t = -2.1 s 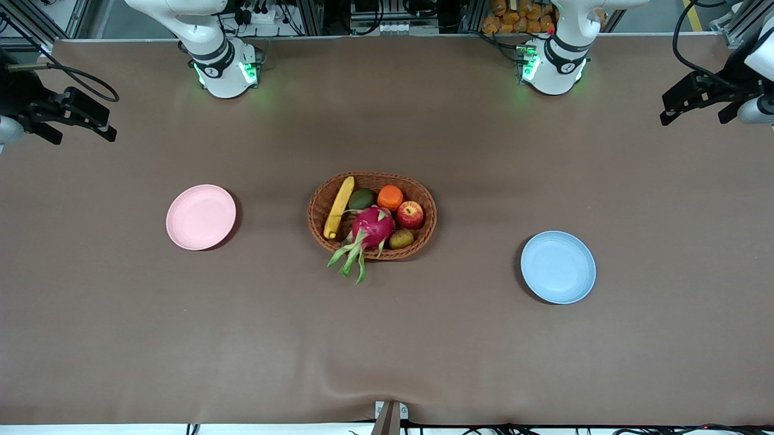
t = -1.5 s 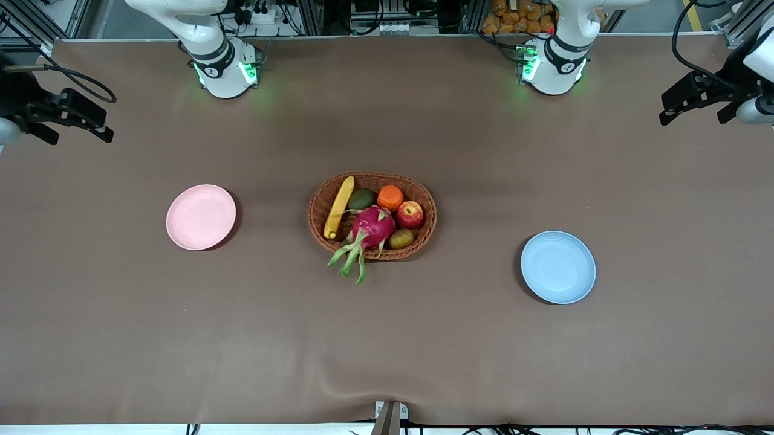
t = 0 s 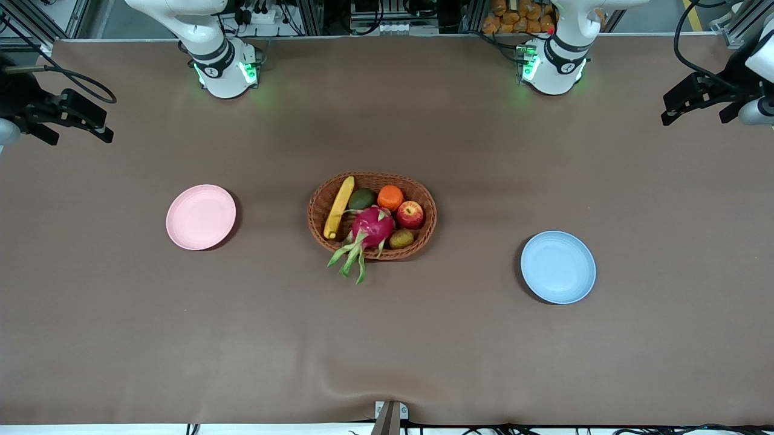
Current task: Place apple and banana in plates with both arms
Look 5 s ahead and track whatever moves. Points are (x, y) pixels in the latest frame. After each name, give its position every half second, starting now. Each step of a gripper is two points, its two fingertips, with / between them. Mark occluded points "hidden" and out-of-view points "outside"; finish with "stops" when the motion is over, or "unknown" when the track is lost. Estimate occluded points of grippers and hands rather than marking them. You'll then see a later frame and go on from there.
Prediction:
robot's left gripper: (666, 122)/(719, 119) (664, 122)/(718, 119) (652, 129)/(705, 127) (526, 187)/(571, 190) (444, 212)/(481, 204) (411, 216)/(443, 203) (397, 218)/(426, 203) (397, 219)/(426, 205) (396, 220)/(424, 206) stops

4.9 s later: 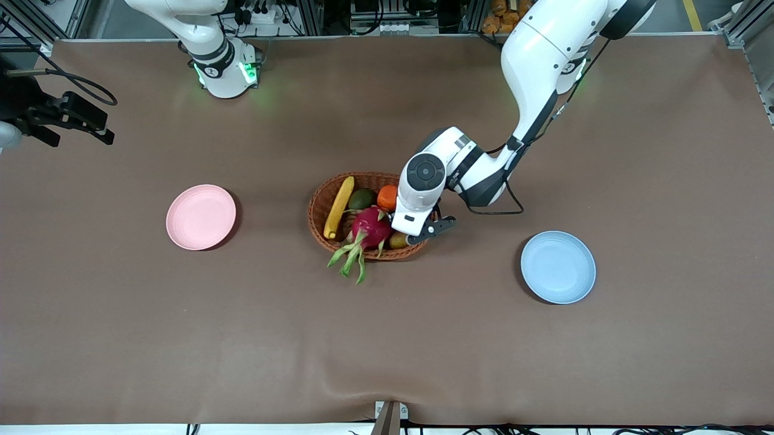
red apple: hidden hidden hidden hidden hidden hidden (585, 227) (577, 235) (568, 244) (564, 247) (562, 247)
robot's left gripper: (398, 220)/(421, 209) (399, 220)/(420, 210) (398, 220)/(418, 210) (414, 210)/(437, 198) (487, 215)/(514, 206) (554, 221)/(582, 214) (580, 234)/(605, 228) (573, 249)/(596, 244) (559, 251)/(582, 247) stops
robot's right gripper: (60, 142)/(110, 140) (62, 144)/(112, 142) (63, 146)/(113, 144) (68, 148)/(117, 146) (101, 163)/(146, 160) (221, 177)/(263, 176) (285, 192)/(322, 190) (299, 206)/(332, 207) (314, 210)/(338, 212) (319, 212)/(340, 216) (327, 214)/(335, 216)

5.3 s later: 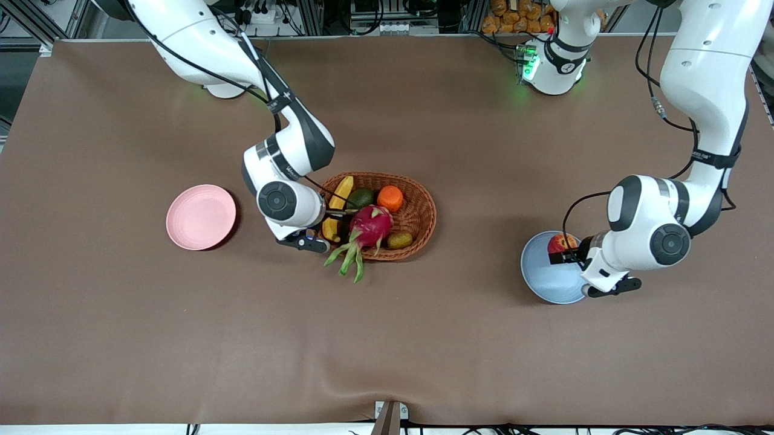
yellow banana: (337, 207) (339, 208) (340, 209) (335, 207) (311, 208) (246, 219) (197, 224) (202, 215) stops
robot's left gripper: (554, 258)/(585, 252) (574, 251)/(611, 245) (623, 215)/(669, 206) (631, 205)/(678, 196) (639, 195)/(689, 185) (649, 174)/(701, 164) (648, 168)/(700, 159) (666, 167)/(719, 159) (676, 155)/(731, 151) (670, 154)/(725, 151) (666, 150)/(720, 148)
robot's right gripper: (326, 212)/(330, 213) (326, 211)/(332, 212) (320, 210)/(347, 216) (330, 213)/(344, 217) (306, 204)/(321, 208) (230, 229)/(247, 229) (180, 234)/(196, 233) (194, 221)/(208, 220) (179, 221)/(209, 219) (136, 239)/(174, 234) (65, 191)/(113, 181)

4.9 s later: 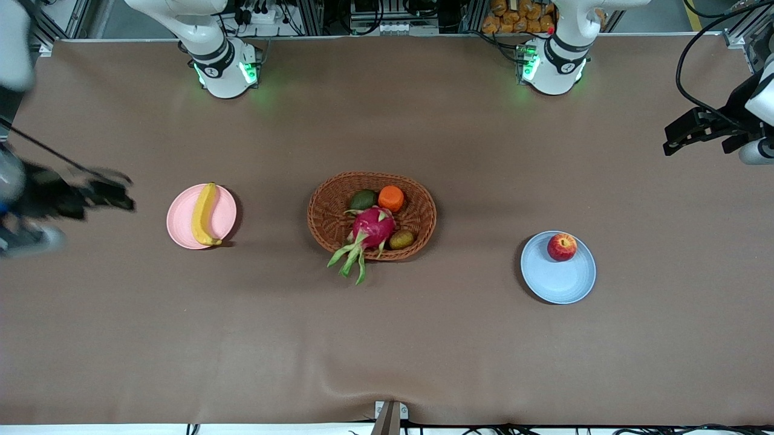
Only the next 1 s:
robot's left gripper: (668, 151)/(722, 148) (657, 137)/(711, 136) (645, 129)/(698, 130)
robot's right gripper: (84, 212)/(130, 203) (31, 129)/(83, 121) (62, 129)/(113, 122)

